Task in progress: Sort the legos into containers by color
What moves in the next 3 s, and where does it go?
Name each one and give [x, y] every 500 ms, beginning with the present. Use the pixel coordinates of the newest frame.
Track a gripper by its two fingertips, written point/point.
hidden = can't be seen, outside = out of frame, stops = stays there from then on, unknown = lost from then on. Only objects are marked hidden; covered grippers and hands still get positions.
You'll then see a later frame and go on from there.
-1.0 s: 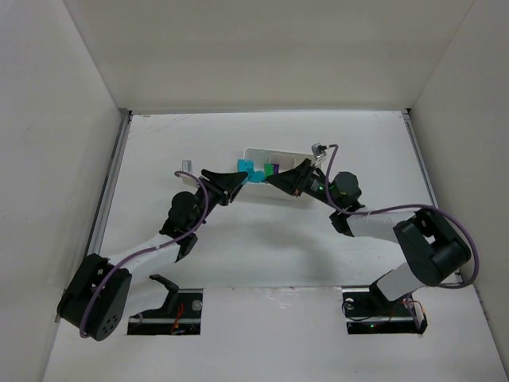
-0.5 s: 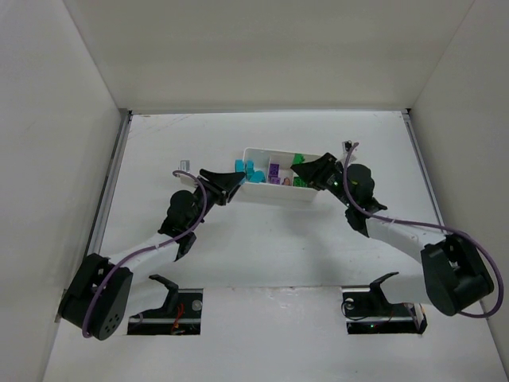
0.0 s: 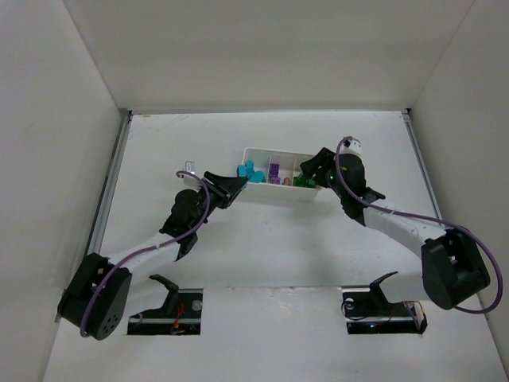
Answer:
cyan lego brick: [242, 172] [251, 156] hidden hidden hidden [258, 165] [257, 166]
robot's left gripper: [244, 182]/[246, 178] [253, 167]/[257, 163] [254, 164]/[263, 161] [250, 168]/[263, 165] [239, 156]/[268, 151] [192, 193]/[219, 180] [177, 214]/[202, 196]
robot's right gripper: [302, 164]/[315, 169] [316, 176]/[319, 178] [312, 179]/[326, 184] [312, 180]/[327, 184] [316, 181]/[323, 183] [328, 177]/[335, 180] [344, 179]/[364, 193]

